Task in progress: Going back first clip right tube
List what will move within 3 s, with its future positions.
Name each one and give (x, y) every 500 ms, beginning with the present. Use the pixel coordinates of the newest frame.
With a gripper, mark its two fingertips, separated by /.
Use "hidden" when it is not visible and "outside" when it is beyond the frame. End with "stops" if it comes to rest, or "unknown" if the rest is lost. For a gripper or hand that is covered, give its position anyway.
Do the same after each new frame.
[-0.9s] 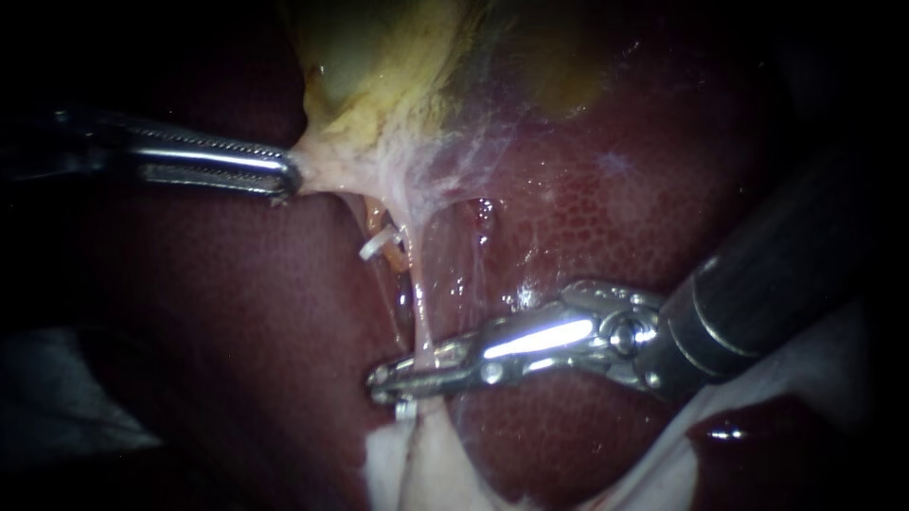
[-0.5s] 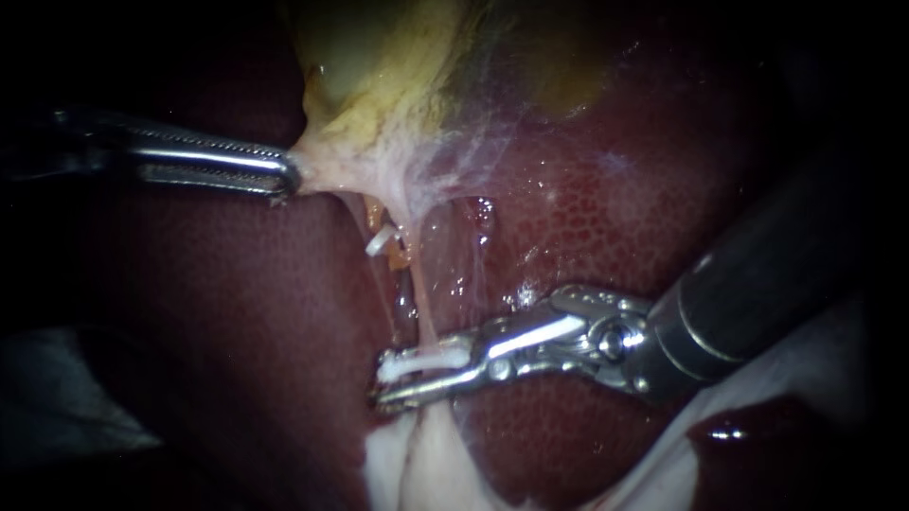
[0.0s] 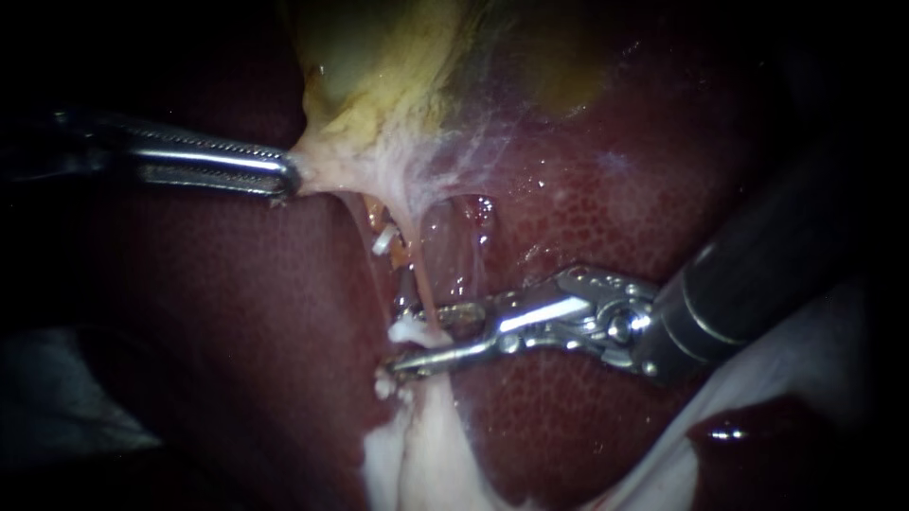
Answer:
white surgical clip: (418, 334) (420, 329) (421, 351) stops
right gripper: (399, 317)/(385, 369) (413, 311)/(402, 368) (396, 332)/(386, 394) (387, 336)/(379, 402) (404, 314)/(398, 386) (472, 276)/(467, 358) (552, 251)/(548, 338)

